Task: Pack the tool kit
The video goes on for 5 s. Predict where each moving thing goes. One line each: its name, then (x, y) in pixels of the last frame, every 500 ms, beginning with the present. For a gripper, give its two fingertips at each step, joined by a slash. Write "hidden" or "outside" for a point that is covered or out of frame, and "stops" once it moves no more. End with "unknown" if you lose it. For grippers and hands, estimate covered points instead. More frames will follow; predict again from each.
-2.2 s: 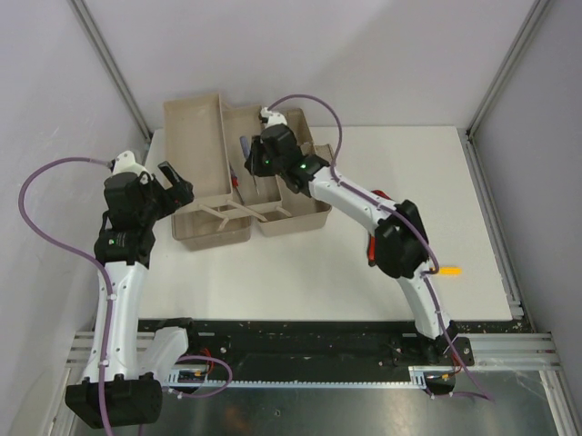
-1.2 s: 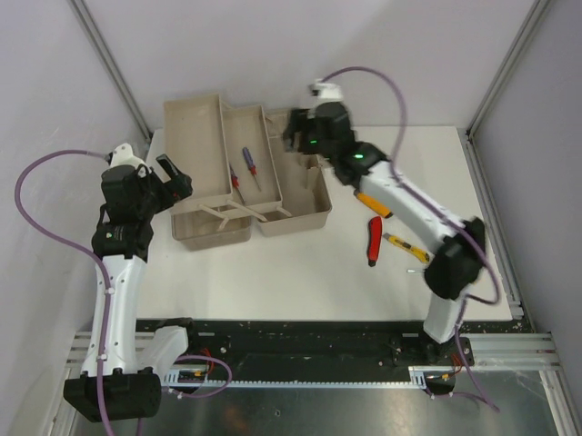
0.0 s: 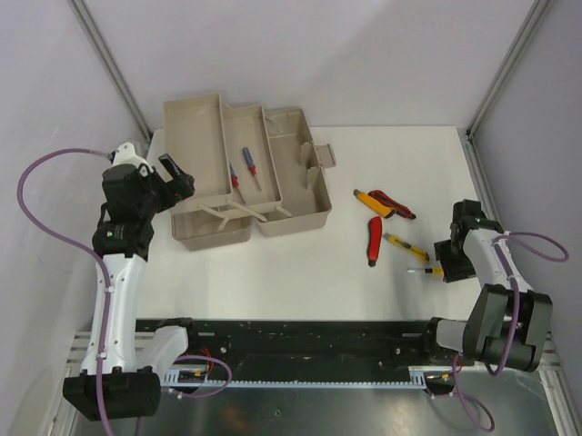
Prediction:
yellow-handled screwdriver: (438, 271) (438, 271) (444, 258) (393, 161) (279, 138) (249, 152) (257, 160) (250, 169) stops
robot's left gripper: (162, 191)/(191, 177) (160, 192)/(190, 177) (159, 192)/(189, 178) (159, 194)/(188, 179) (161, 194)/(191, 179) (165, 193)/(193, 179) (165, 193)/(194, 179) (173, 192)/(201, 180) (249, 175)/(277, 181) (344, 211)/(372, 222) (358, 234)/(384, 244)
robot's right gripper: (440, 260)/(446, 280) (440, 265)/(445, 279) (451, 257)/(451, 258) (387, 158)/(388, 159) (267, 132)/(268, 132) (248, 150)/(249, 150) (254, 155)/(259, 153) (253, 161)/(266, 157) (343, 133)/(364, 137) (416, 185)/(434, 197) (437, 217)/(453, 233)

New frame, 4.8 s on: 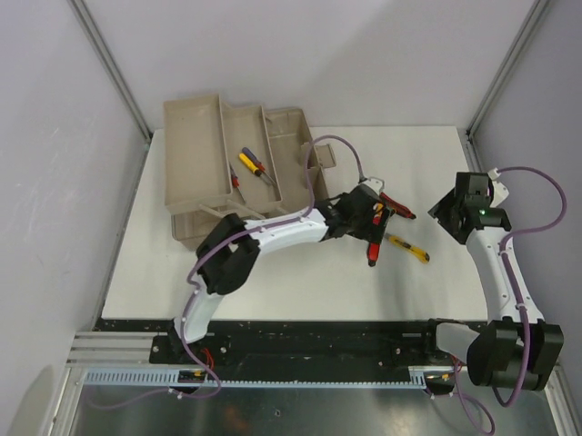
red utility knife: (374, 241) (374, 241) hidden (353, 209) (262, 133) (216, 152) (191, 165) (187, 168) stops
slim yellow cutter: (407, 248) (407, 248) (408, 248) (408, 248) (408, 248) (408, 248) (408, 248) (409, 247) (410, 245) (412, 244) (393, 245)
robot's left gripper: (355, 226)/(382, 236) (368, 242)/(390, 252) (371, 242)/(378, 245) (367, 212)/(375, 215) (258, 149)/(267, 148) (200, 159)/(208, 156) (182, 167)/(191, 164) (176, 165)/(204, 157) (172, 150)/(203, 142) (179, 150)/(210, 143) (189, 150)/(219, 145)
robot's right gripper: (436, 215)/(452, 230) (437, 222)/(453, 237) (438, 225)/(454, 240) (432, 222)/(447, 236) (425, 219)/(440, 232) (410, 230)/(427, 241) (389, 240)/(412, 247) (391, 246)/(414, 248) (394, 240)/(417, 240) (396, 237)/(417, 238) (388, 240)/(395, 241)

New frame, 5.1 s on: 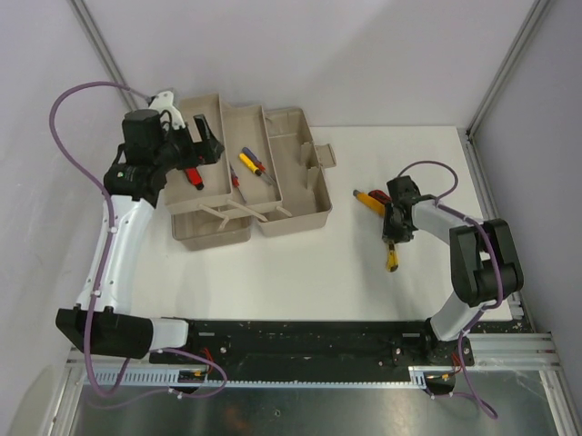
slim yellow cutter: (391, 245) (381, 239) (360, 205) (346, 184) (334, 166) (253, 139) hidden (205, 148) (203, 155) stops
robot's left gripper: (192, 151)/(223, 146) (238, 162)/(267, 164) (308, 193)/(331, 199) (340, 203)/(356, 207) (347, 192)/(348, 192) (258, 154)/(259, 154) (213, 153)/(214, 152) (206, 160)/(222, 154) (186, 146)/(215, 136) (191, 142)/(220, 133) (195, 156)/(224, 147)
robot's right gripper: (387, 240)/(394, 241) (377, 235)/(384, 236) (361, 197)/(366, 200) (350, 165)/(352, 167) (345, 164)/(353, 170) (368, 163)/(386, 173) (375, 179)/(394, 191) (384, 190)/(404, 204) (383, 189)/(402, 200) (368, 197)/(385, 203) (357, 208)/(375, 211)

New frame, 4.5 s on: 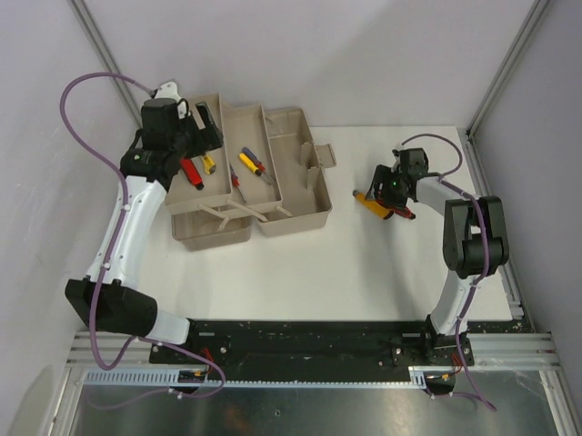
wide orange-yellow cutter: (373, 204) (367, 203) (361, 203) (362, 189) (344, 155) (328, 148) (311, 144) (232, 132) (209, 137) (206, 142) (208, 149)
robot's left gripper: (192, 143)/(221, 134) (195, 155)/(223, 146) (195, 153)/(224, 145) (243, 156)/(271, 159) (314, 170)/(339, 176) (327, 160)/(339, 162) (321, 158)/(326, 159) (223, 138)/(228, 136) (216, 149)/(222, 147) (210, 148)/(215, 147) (206, 157)/(225, 152)
robot's right gripper: (367, 199)/(384, 204) (357, 209)/(375, 211) (362, 204)/(366, 203) (365, 183)/(372, 184) (332, 150)/(337, 152) (325, 142)/(329, 144) (320, 138)/(337, 146) (356, 134)/(376, 144) (360, 145)/(380, 157) (370, 152)/(390, 165) (377, 164)/(397, 179)

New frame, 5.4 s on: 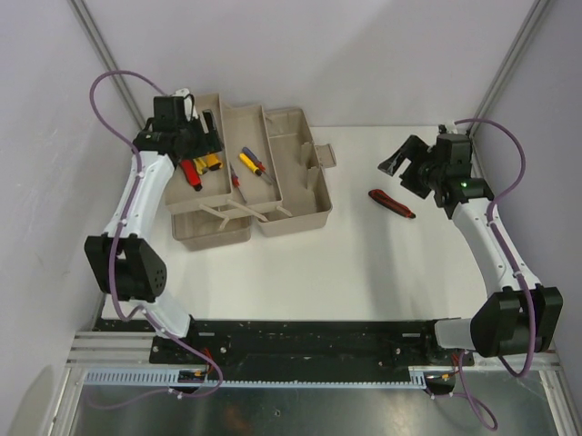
red and black cutter: (392, 203) (392, 203) (391, 203) (387, 207) (386, 208) (381, 207) (372, 207) (337, 163) (318, 145) (306, 140) (265, 133)
robot's left gripper: (198, 152)/(223, 145) (187, 140)/(218, 132) (189, 149)/(219, 141) (187, 148)/(218, 140) (186, 148)/(217, 140) (188, 147)/(219, 140) (197, 146)/(226, 140) (273, 168)/(297, 172) (304, 158)/(326, 167) (315, 157)/(322, 160) (280, 149)/(281, 149)
robot's right gripper: (381, 166)/(402, 181) (402, 189)/(412, 196) (402, 201)/(407, 204) (396, 204)/(403, 208) (373, 196)/(396, 199) (373, 208)/(389, 208) (369, 207)/(377, 208) (336, 153)/(342, 155) (314, 138)/(316, 140) (306, 139)/(308, 140) (310, 135)/(321, 139)

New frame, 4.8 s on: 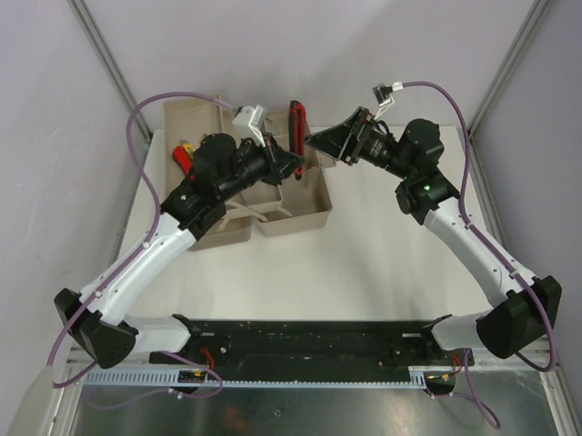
blue-handled screwdriver: hidden (256, 163) (256, 163) (256, 163) (256, 163) (256, 163) (256, 163) (259, 163) (275, 164) (286, 165) (286, 165)
yellow-handled screwdriver: hidden (253, 168) (253, 168) (253, 168) (253, 168) (253, 168) (253, 168) (258, 168) (273, 169) (283, 171) (283, 171)
red utility knife: (186, 168) (186, 168) (186, 168) (185, 168) (181, 170) (181, 170) (181, 170) (185, 171) (201, 171) (211, 170) (211, 170)
slim yellow cutter: (195, 156) hidden (195, 156) (194, 157) (188, 158) (188, 158) (189, 158) (192, 159) (208, 159) (218, 159) (218, 159)
wide orange-yellow cutter: hidden hidden (207, 151) (206, 152) (198, 158) (198, 158) (199, 158) (202, 159) (218, 159) (228, 159) (228, 159)
red and black cutter: (296, 139) (212, 125) (204, 127) (210, 133) (210, 146) (210, 146) (210, 146) (214, 147) (229, 148) (239, 148) (239, 148)
beige cantilever toolbox: (246, 174) (246, 174) (246, 174) (246, 174) (246, 174) (246, 174) (247, 174) (251, 175) (266, 175) (276, 175) (276, 175)
small red and blue screwdriver: (236, 183) (236, 183) (236, 183) (236, 183) (236, 183) (236, 183) (237, 183) (241, 184) (256, 185) (265, 185) (265, 185)
robot's left gripper: (300, 156)/(302, 157) (207, 139)/(209, 139) (215, 143)/(216, 142) (218, 147)/(219, 146) (205, 154)/(224, 145) (178, 144)/(205, 129) (125, 202)/(146, 175) (144, 221)/(158, 194) (179, 231)/(193, 209) (189, 222)/(202, 209) (195, 218)/(203, 211)
robot's right gripper: (305, 138)/(314, 141) (323, 136)/(337, 141) (332, 139)/(348, 146) (338, 139)/(354, 147) (337, 142)/(353, 151) (333, 152)/(353, 158) (321, 192)/(340, 191) (333, 194)/(334, 194) (355, 204)/(357, 204) (356, 207)/(368, 211) (355, 190)/(369, 196)

